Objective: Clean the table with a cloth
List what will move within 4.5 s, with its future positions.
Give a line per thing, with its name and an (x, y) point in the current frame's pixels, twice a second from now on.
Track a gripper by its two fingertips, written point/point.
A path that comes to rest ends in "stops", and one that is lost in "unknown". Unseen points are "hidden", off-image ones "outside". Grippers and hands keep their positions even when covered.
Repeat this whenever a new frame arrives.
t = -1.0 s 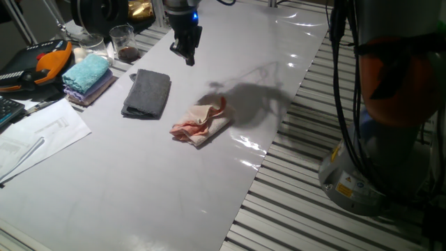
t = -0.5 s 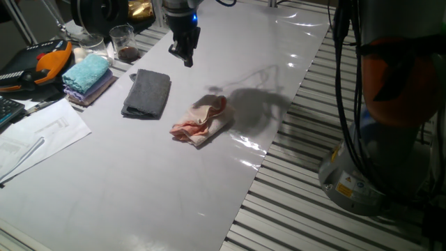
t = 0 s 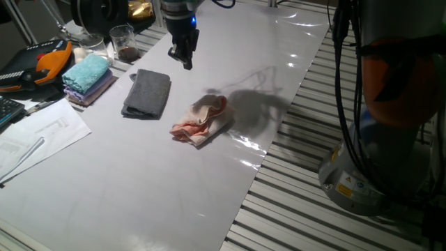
gripper: (188, 67)/(188, 67) (187, 67)/(187, 67) (188, 67)/(188, 67) (180, 70)/(180, 70) (176, 74)/(176, 74) (175, 79)/(175, 79) (178, 77)/(178, 77) stops

